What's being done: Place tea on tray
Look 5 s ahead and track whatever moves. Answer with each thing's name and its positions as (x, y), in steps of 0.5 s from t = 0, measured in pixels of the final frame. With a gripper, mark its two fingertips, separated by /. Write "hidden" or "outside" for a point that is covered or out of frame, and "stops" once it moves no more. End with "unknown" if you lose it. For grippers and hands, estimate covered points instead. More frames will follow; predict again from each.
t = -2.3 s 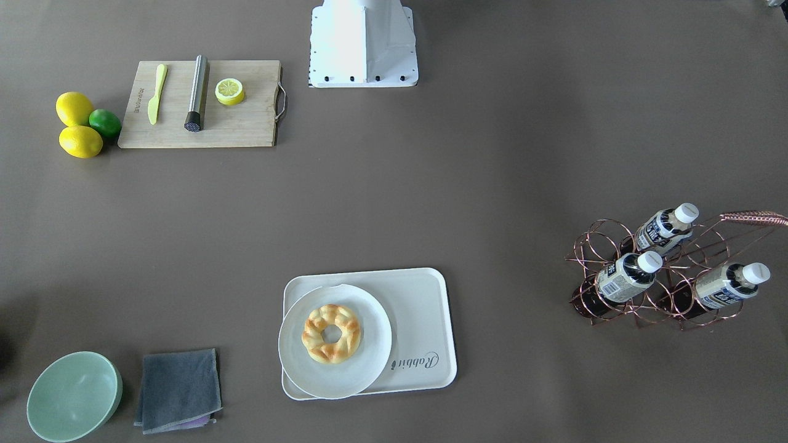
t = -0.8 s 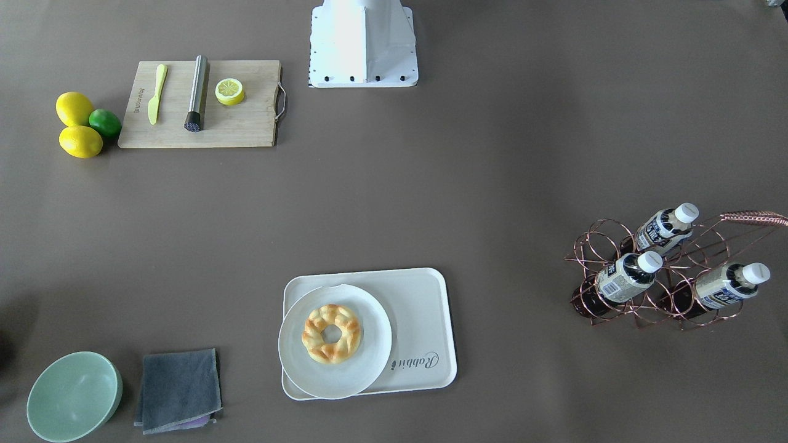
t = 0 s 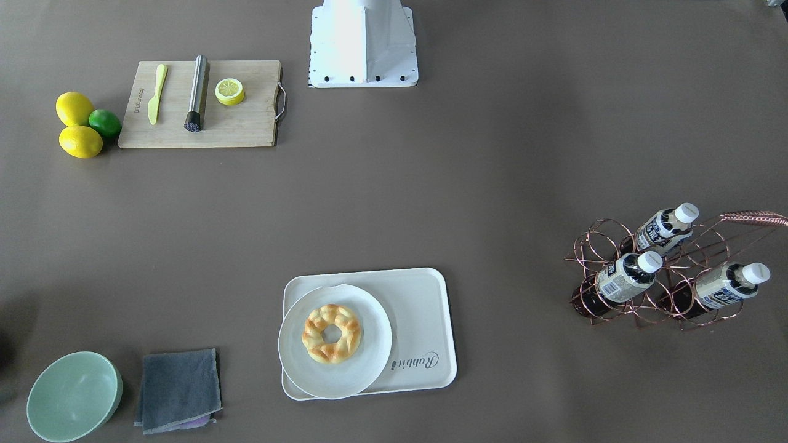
robot's left gripper: outside outside outside outside outside outside (751, 194)/(694, 191) (728, 214)/(674, 210) (714, 217)/(663, 213) (704, 219)/(660, 215) (692, 220)/(666, 219)

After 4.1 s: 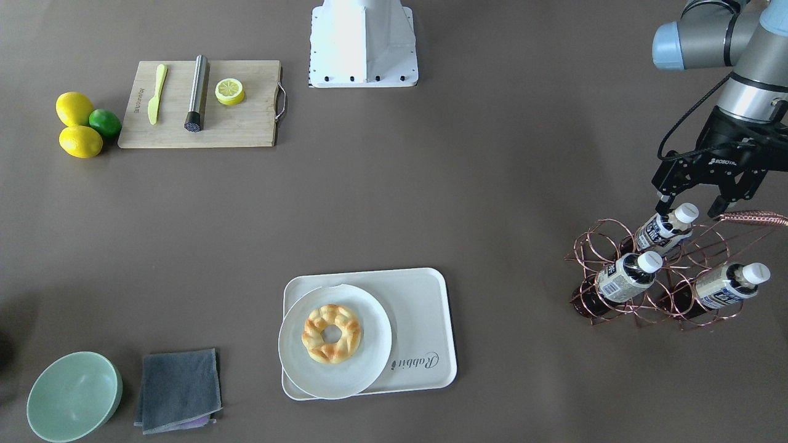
tea bottle with white cap: (654, 235) (655, 232) (657, 228) (659, 223) (662, 201) (607, 186) (488, 179) (412, 175) (374, 174) stops
tea bottle with white cap: (713, 290) (710, 287) (708, 283) (705, 279) (703, 275) stops
robot's left gripper: (710, 218)/(661, 213) (702, 219)/(661, 215) (686, 221)/(668, 219) (711, 206)/(693, 203) (741, 177)/(721, 173) (669, 153)/(648, 149) (510, 148)/(488, 147) (414, 149)/(394, 148) (381, 150)/(363, 149) (378, 151)/(359, 150) (393, 140)/(343, 137)

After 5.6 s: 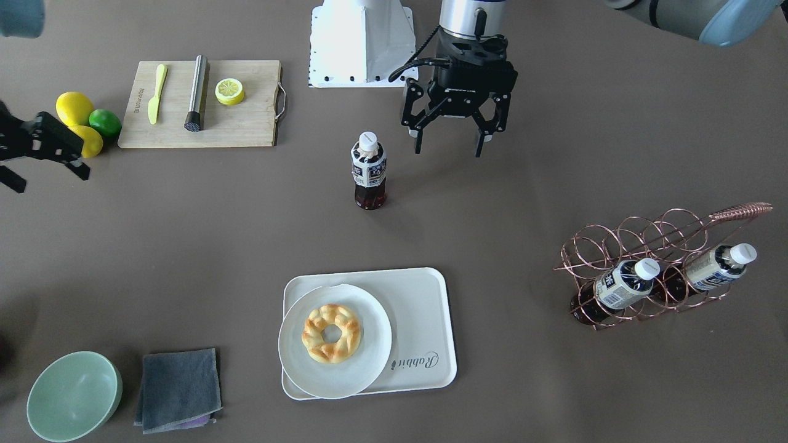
tea bottle with white cap: (369, 174) (369, 174) (369, 174) (369, 174) (369, 174) (369, 174) (370, 175) (376, 184) (395, 222) (416, 266) (429, 296)
robot's left gripper: (470, 154)/(415, 151) (601, 172)/(544, 164) (687, 187)/(630, 176) (700, 180)/(645, 168) (704, 173)/(648, 161) (707, 171)/(653, 159) (707, 171)/(654, 158) (723, 158)/(670, 146) outside/(737, 135) outside/(775, 131) outside/(773, 128)
robot's right gripper: (54, 181)/outside (270, 147)/(216, 155) (367, 122)/(317, 129) (389, 126)/(345, 131) (393, 138)/(356, 140) (389, 144)/(357, 146) (382, 149)/(361, 150) (384, 154)/(365, 155) (408, 187)/(387, 188) (445, 250)/(422, 250) (450, 285)/(427, 286)

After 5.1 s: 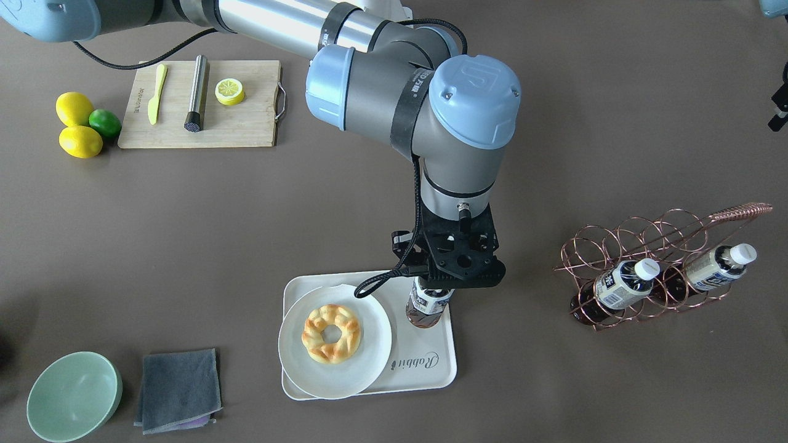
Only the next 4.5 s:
tea bottle with white cap: (430, 297) (425, 307) (422, 309) (420, 312) stops
robot's left gripper: outside/(773, 128) outside/(773, 127) outside/(774, 128) outside/(776, 132) outside/(787, 130) outside outside outside stops
robot's right gripper: (449, 287)/(427, 287) (444, 299)/(422, 300) (450, 302)/(413, 303) (426, 300)/(359, 304) (196, 318)/(125, 333) outside outside outside outside outside

